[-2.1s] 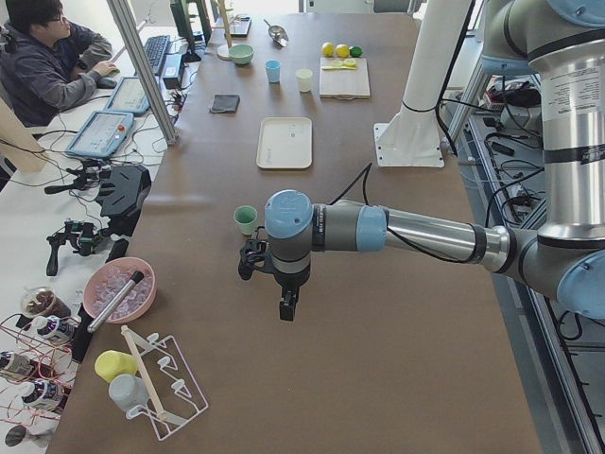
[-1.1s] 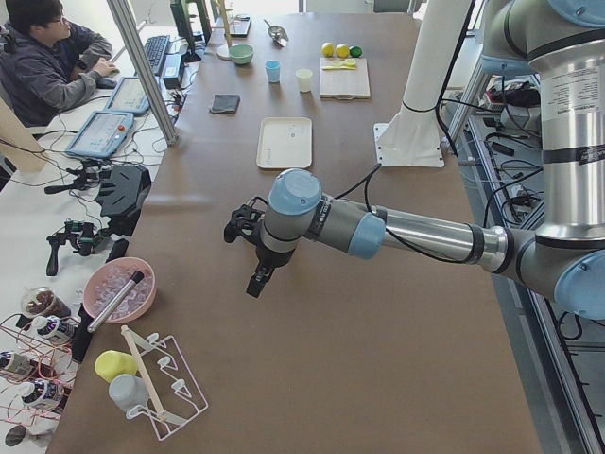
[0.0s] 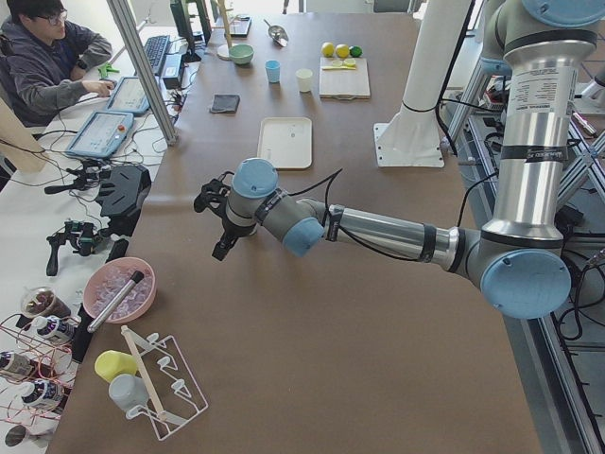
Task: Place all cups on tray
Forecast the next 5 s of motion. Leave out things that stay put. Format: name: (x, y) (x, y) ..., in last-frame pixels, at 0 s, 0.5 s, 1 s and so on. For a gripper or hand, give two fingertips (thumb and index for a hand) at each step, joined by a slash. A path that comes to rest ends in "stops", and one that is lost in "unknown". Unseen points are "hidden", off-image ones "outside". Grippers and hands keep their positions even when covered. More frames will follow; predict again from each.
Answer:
green cup: (246, 220) (246, 220) (247, 220) (248, 221) (246, 214) (244, 191) (258, 162) (265, 149) stops
hand on the left: (107, 84)/(115, 85) (109, 89)/(117, 89) (112, 91)/(120, 92) (114, 83)/(122, 87) (118, 69)/(126, 76) (123, 68)/(132, 73) (117, 66)/(125, 73) (107, 62)/(114, 70) (94, 56)/(101, 64) stops
hand on the right: (78, 72)/(74, 80) (77, 73)/(73, 82) (77, 73)/(73, 82) (77, 72)/(74, 80) (78, 70)/(74, 76) (78, 69)/(74, 76) outside outside (80, 51)/(77, 59) outside outside
robot's left gripper: (221, 254)/(240, 230) (226, 233)/(239, 210) (234, 224)/(244, 204) (240, 228)/(246, 215) (241, 226)/(242, 225) (235, 194)/(235, 193) (253, 159)/(254, 159) (268, 149)/(268, 148) (266, 151)/(266, 150) (263, 149)/(265, 136) (259, 145)/(262, 127)
robot's right gripper: (286, 15)/(286, 6) (280, 35)/(282, 27) (281, 39)/(284, 32) (283, 41)/(286, 33) (283, 41)/(286, 34) (284, 44)/(286, 38) (280, 49)/(282, 41) (277, 51)/(280, 43) (275, 53)/(277, 45) (273, 55)/(276, 47) (273, 61)/(276, 53)

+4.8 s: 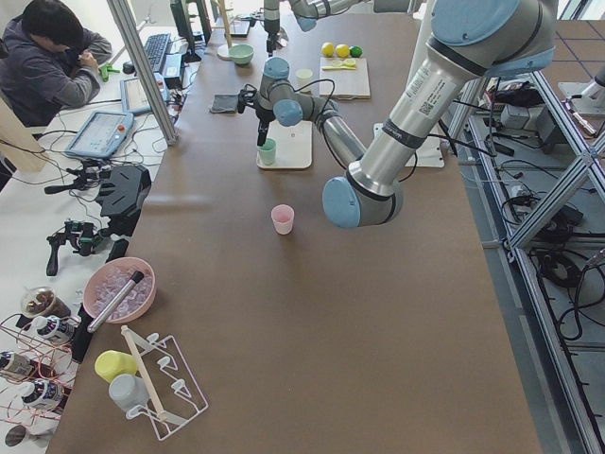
pink cup: (283, 219) (283, 219) (283, 219) (283, 219) (283, 219) (283, 219) (283, 219) (283, 219) (283, 219) (282, 212) (281, 181)
blue cup: hidden hidden hidden (263, 70) hidden hidden hidden hidden (276, 121) (276, 121) hidden
hand on the left: (90, 57)/(97, 65) (90, 57)/(97, 65) (90, 57)/(97, 65) (90, 58)/(97, 65) (89, 58)/(97, 65) (88, 58)/(97, 65) (84, 52)/(91, 56) (73, 31)/(75, 29) (64, 22)/(61, 19) (59, 30)/(52, 32) (60, 31)/(53, 34)
robot's left gripper: (260, 146)/(263, 128) (257, 145)/(261, 127) (254, 147)/(257, 128) (254, 163)/(260, 144) (255, 197)/(263, 178) (255, 210)/(263, 191) (256, 215)/(264, 195) (260, 232)/(268, 212) (275, 234)/(281, 216) (281, 222)/(281, 221) (275, 187)/(276, 186)
robot's right gripper: (272, 58)/(275, 50) (275, 63)/(277, 58) (275, 64)/(275, 64) (264, 65)/(264, 64) (264, 82)/(264, 82) (280, 108)/(280, 108) (278, 116)/(281, 112) (270, 99)/(278, 91) (274, 75)/(281, 67) (276, 60)/(281, 52) (287, 56)/(290, 47)

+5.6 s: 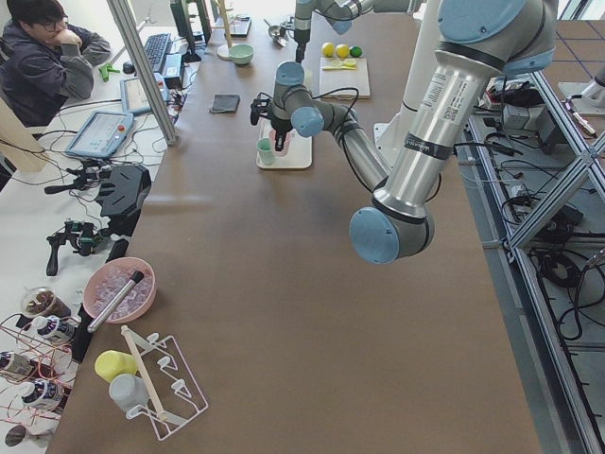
pink cup: (280, 142) (287, 141) (293, 140) (300, 139) (298, 141) (295, 144) (295, 147) stops
hand on the left: (60, 33)/(55, 38) (60, 33)/(54, 38) (59, 34)/(52, 38) (59, 34)/(51, 39) (59, 34)/(51, 39) (60, 33)/(55, 36) (62, 32)/(63, 31) (64, 31)/(69, 27) (61, 32)/(66, 28) stops
robot's left gripper: (278, 151)/(278, 151) (284, 145)/(284, 144) (290, 142)/(290, 141) (300, 146)/(300, 146) (297, 150)/(297, 149) (293, 152)/(293, 151) (288, 155)/(289, 140) (286, 153)/(288, 136) (286, 152)/(287, 135) (283, 150)/(283, 132) (274, 153)/(276, 134)
robot's right gripper: (299, 69)/(302, 60) (305, 79)/(307, 69) (307, 79)/(308, 76) (302, 77)/(302, 76) (305, 85)/(305, 85) (309, 96)/(310, 96) (305, 101)/(305, 100) (299, 106)/(300, 106) (298, 109)/(301, 105) (292, 105)/(300, 95) (285, 80)/(290, 71)

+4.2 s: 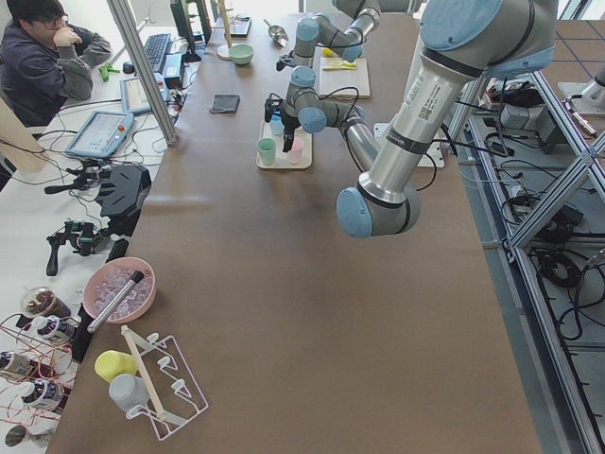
robot's left gripper: (285, 152)/(286, 134) (280, 149)/(281, 130) (264, 165)/(268, 145) (244, 226)/(256, 203) (252, 304)/(267, 273) (261, 319)/(273, 285) (276, 333)/(286, 298) (281, 343)/(290, 308) (279, 340)/(287, 304) (274, 343)/(279, 307) (271, 343)/(275, 307)
robot's right gripper: (296, 109)/(302, 102) (288, 96)/(296, 87) (283, 64)/(286, 54) (291, 30)/(291, 20) (308, 8)/outside stops

